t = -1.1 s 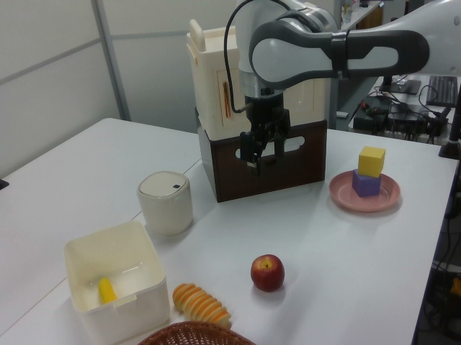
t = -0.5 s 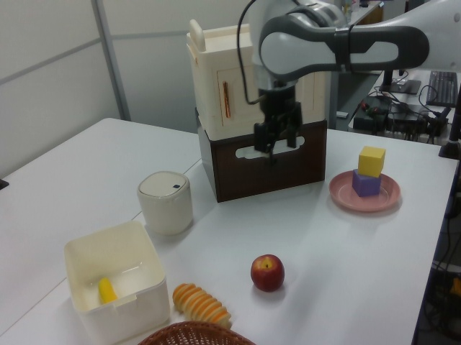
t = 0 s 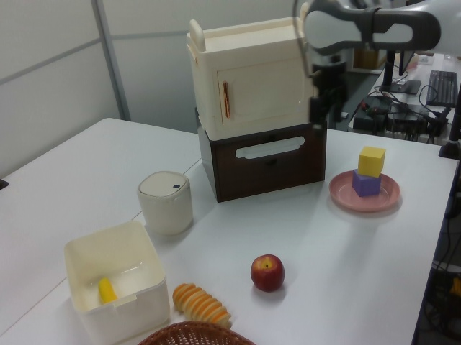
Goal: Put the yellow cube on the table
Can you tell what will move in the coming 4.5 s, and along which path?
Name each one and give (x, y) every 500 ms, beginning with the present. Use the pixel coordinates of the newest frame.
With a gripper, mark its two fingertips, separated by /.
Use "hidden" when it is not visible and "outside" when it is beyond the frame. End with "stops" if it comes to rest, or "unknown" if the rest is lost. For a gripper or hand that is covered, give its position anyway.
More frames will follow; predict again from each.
yellow cube: (372, 162) (372, 162) (372, 162) (371, 162) (369, 159) (347, 159) (315, 183) (306, 209) stops
gripper: (337, 122)/(321, 136) (367, 124)/(358, 138) (382, 136)/(377, 152) (379, 147)/(374, 163) (377, 154)/(374, 165) (362, 146)/(359, 157) (313, 163)/(307, 177) (292, 173)/(283, 194) (261, 179)/(244, 202) (271, 161)/(249, 182)

